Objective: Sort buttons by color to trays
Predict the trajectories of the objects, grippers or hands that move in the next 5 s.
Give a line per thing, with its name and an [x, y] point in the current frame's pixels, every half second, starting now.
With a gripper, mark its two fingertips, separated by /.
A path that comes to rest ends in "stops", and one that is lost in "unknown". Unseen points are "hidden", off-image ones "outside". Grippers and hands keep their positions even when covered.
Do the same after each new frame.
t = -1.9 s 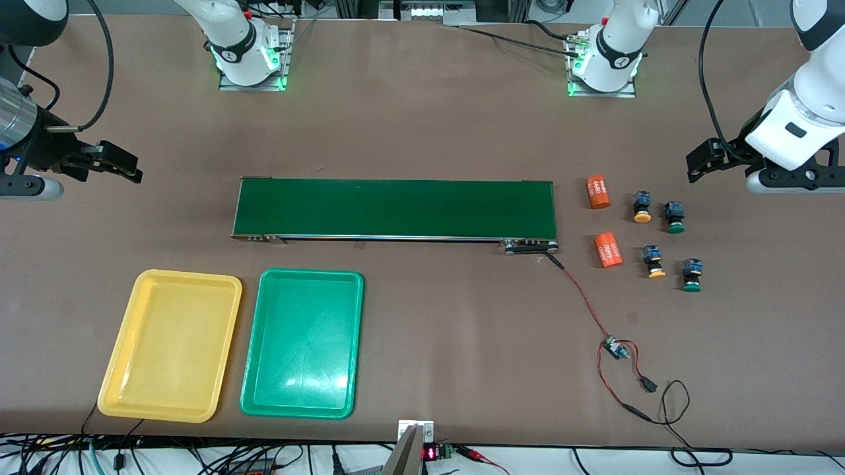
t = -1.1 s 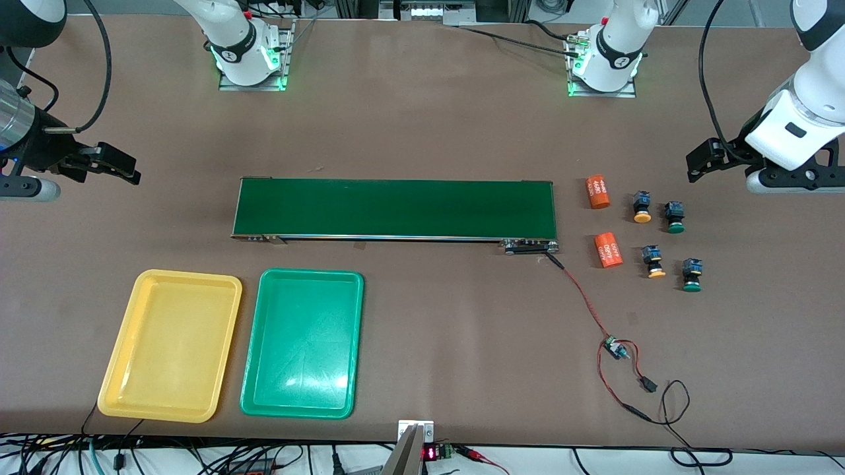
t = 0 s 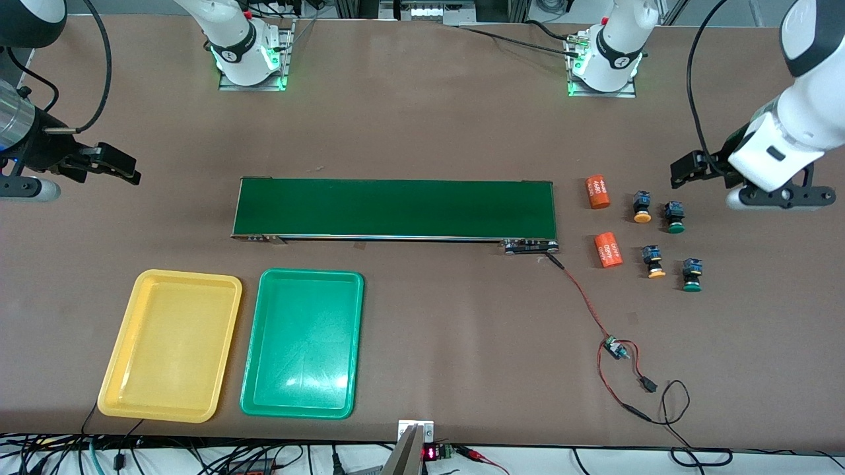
orange cylinder: [609, 249] [609, 249] [609, 249] [609, 249] [609, 249] [609, 249] [617, 236] [592, 211] hidden [532, 224] [525, 219]
robot's left gripper: [673, 185]/[722, 185] [658, 209]/[704, 208] [618, 241]/[658, 240] [590, 250]/[624, 250] [588, 255]/[620, 254] [593, 261]/[610, 262] [607, 242]/[627, 244] [573, 215]/[591, 224] [549, 215]/[560, 230] [531, 218]/[534, 236] [516, 211]/[515, 229]

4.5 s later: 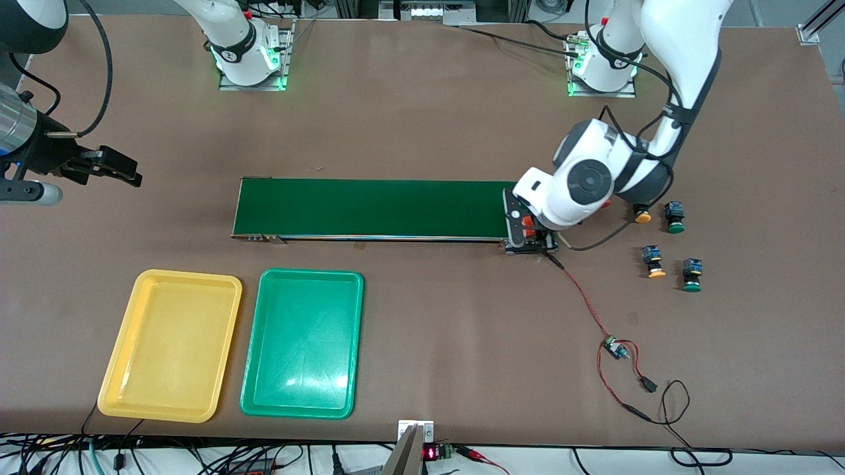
orange cylinder: [532, 224] [525, 219] [518, 213] [512, 208] [506, 207] [499, 207] [491, 207] [484, 207] [476, 207] [469, 206] [460, 206]
robot's left gripper: [531, 218]/[534, 236] [516, 211]/[515, 228] [514, 204]/[512, 222] [516, 195]/[513, 229] [524, 199]/[528, 237] [563, 225]/[590, 255] [645, 252]/[684, 273] [656, 262]/[694, 270] [636, 266]/[671, 267] [635, 265]/[662, 264] [646, 257]/[658, 256]

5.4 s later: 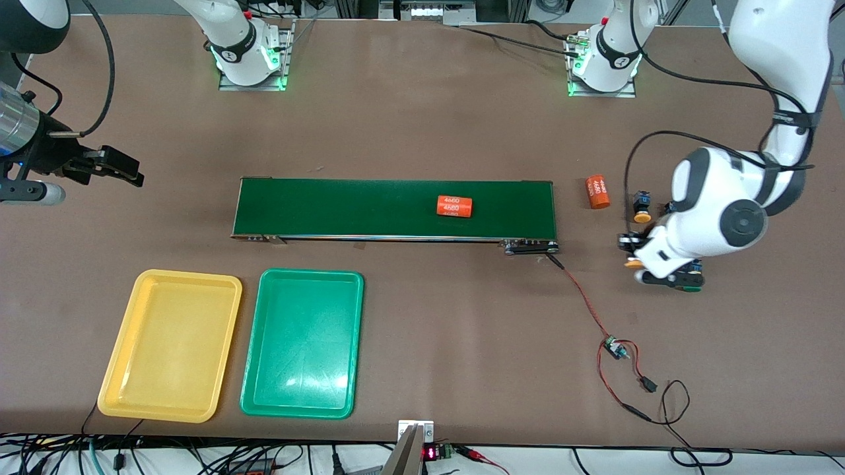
orange cylinder: [454, 206] [445, 206] [437, 206] [429, 206] [421, 206] [414, 206] [405, 206] [397, 206] [390, 206] [382, 206] [374, 205]
yellow push button: [632, 251] [552, 222] [531, 218] [514, 215] [505, 214] [499, 214] [492, 214] [484, 213] [475, 212] [468, 212] [459, 212]
robot's left gripper: [622, 246]/[635, 246] [548, 220]/[561, 221] [514, 209]/[526, 210] [505, 210]/[529, 212] [516, 212]/[554, 211] [577, 219]/[617, 213] [634, 223]/[672, 225] [627, 216]/[659, 222] [620, 210]/[650, 215] [631, 212]/[643, 215] [638, 219]/[650, 222]
robot's right gripper: [90, 180]/[139, 182] [90, 180]/[139, 182] [90, 181]/[139, 181] [90, 181]/[139, 181] [92, 178]/[141, 178] [104, 159]/[152, 158] [170, 156]/[213, 153] [240, 154]/[282, 154] [284, 165]/[324, 165] [309, 171]/[347, 171] [328, 171]/[365, 176]

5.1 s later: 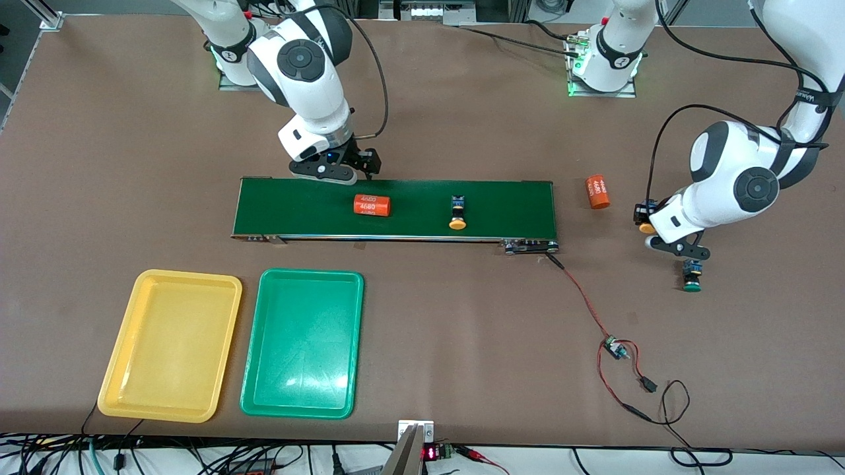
orange cylinder: [372, 205] [364, 205] [356, 205] [347, 205] [339, 205] [331, 205] [324, 205] [316, 205] [309, 205] [300, 205] [293, 204]
yellow push button: [457, 212] [449, 212] [441, 212] [433, 212] [425, 212] [417, 212] [409, 212] [401, 212] [393, 212] [386, 212] [379, 211]
yellow push button: [644, 218] [588, 215] [544, 212] [519, 210] [517, 211] [512, 211] [505, 211] [497, 210] [490, 210] [481, 210] [474, 210]
robot's left gripper: [637, 222]/[649, 225] [579, 216]/[592, 218] [522, 208]/[534, 210] [516, 210]/[528, 211] [512, 213]/[537, 215] [542, 216]/[582, 216] [588, 209]/[627, 209] [589, 208]/[623, 210] [583, 202]/[614, 203] [581, 197]/[610, 199] [588, 199]/[604, 200]
robot's right gripper: [331, 172]/[368, 178] [346, 175]/[382, 179] [353, 181]/[390, 184] [352, 182]/[389, 185] [350, 186]/[387, 189] [350, 187]/[387, 190] [349, 188]/[386, 190] [348, 188]/[385, 192] [340, 196]/[377, 199] [340, 198]/[377, 201] [340, 211]/[377, 214]

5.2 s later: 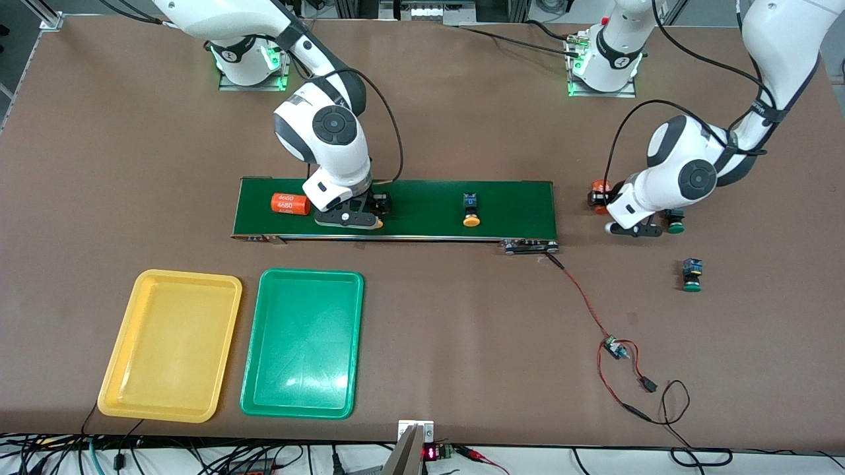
orange cylinder: [291, 203] [282, 203] [273, 203] [265, 203] [257, 203] [248, 203] [240, 203] [224, 203] [199, 202] hidden [199, 202]
orange cylinder: [601, 197] [615, 208] [588, 213] [549, 215] [537, 213] [527, 209] [521, 208] [512, 206] [503, 206] [494, 206] [486, 206]
yellow push button: [376, 211] [368, 211] [359, 211] [351, 211] [341, 211] [333, 211] [325, 211] [315, 211] [302, 213] [229, 232] [182, 259]
yellow push button: [471, 210] [463, 210] [454, 210] [446, 210] [438, 210] [428, 210] [420, 210] [411, 210] [402, 210] [394, 209] [386, 208]
robot's left gripper: [591, 203]/[608, 204] [603, 214]/[623, 217] [596, 223]/[615, 232] [545, 208]/[558, 224] [531, 205]/[533, 224] [523, 198]/[523, 217] [524, 193]/[525, 228] [546, 190]/[567, 225] [580, 207]/[613, 238] [623, 220]/[662, 247] [684, 228]/[728, 241]
robot's right gripper: [342, 212]/[378, 216] [346, 210]/[382, 213] [343, 207]/[379, 210] [331, 214]/[367, 216] [322, 209]/[358, 210] [308, 202]/[343, 202] [310, 203]/[343, 203] [310, 206]/[329, 206] [304, 213]/[317, 213] [231, 240]/[246, 239] [181, 256]/[196, 255]

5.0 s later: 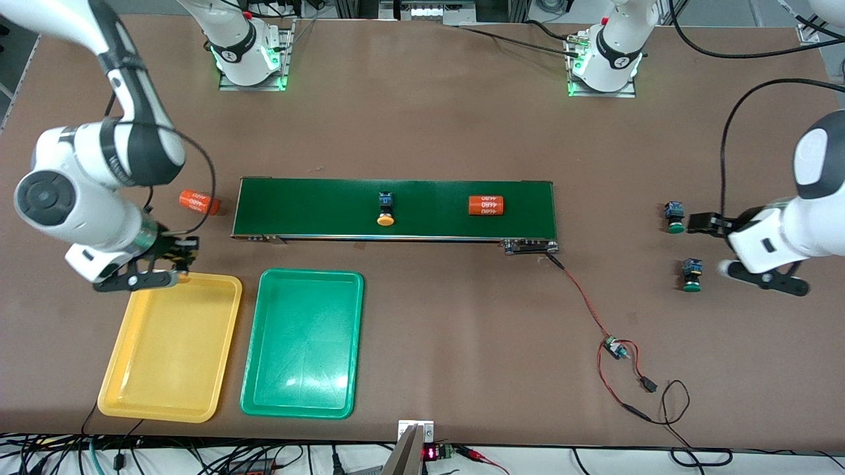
orange cylinder: [486, 206] [478, 206] [470, 205] [461, 205] [453, 205] [446, 205] [437, 205] [429, 205] [421, 205] [412, 205] [404, 205]
yellow push button: [178, 261] [157, 297] [162, 313] [173, 323] stops
yellow push button: [385, 208] [378, 208] [369, 208] [361, 208] [353, 208] [346, 208] [337, 208] [328, 208] [320, 208] [312, 208] [304, 207]
green push button: [692, 274] [692, 274] [692, 274] [692, 274] [692, 274] [676, 267] [612, 242] [547, 216] [522, 207] [510, 203] [502, 203]
robot's left gripper: [689, 229]/[734, 241] [712, 250]/[755, 254] [677, 248]/[714, 252] [680, 262]/[716, 267] [679, 270]/[705, 274] [676, 260]/[689, 262] [602, 236]/[615, 239] [533, 202]/[546, 204] [512, 197]/[532, 199] [556, 209]/[595, 208] [649, 227]/[687, 223]
robot's right gripper: [177, 258]/[192, 257] [150, 293]/[165, 292] [151, 307]/[164, 306] [142, 312]/[172, 310] [156, 290]/[194, 288] [201, 233]/[241, 232] [248, 203]/[287, 204] [274, 190]/[311, 195] [292, 190]/[328, 194] [297, 197]/[332, 200] [291, 203]/[322, 206]

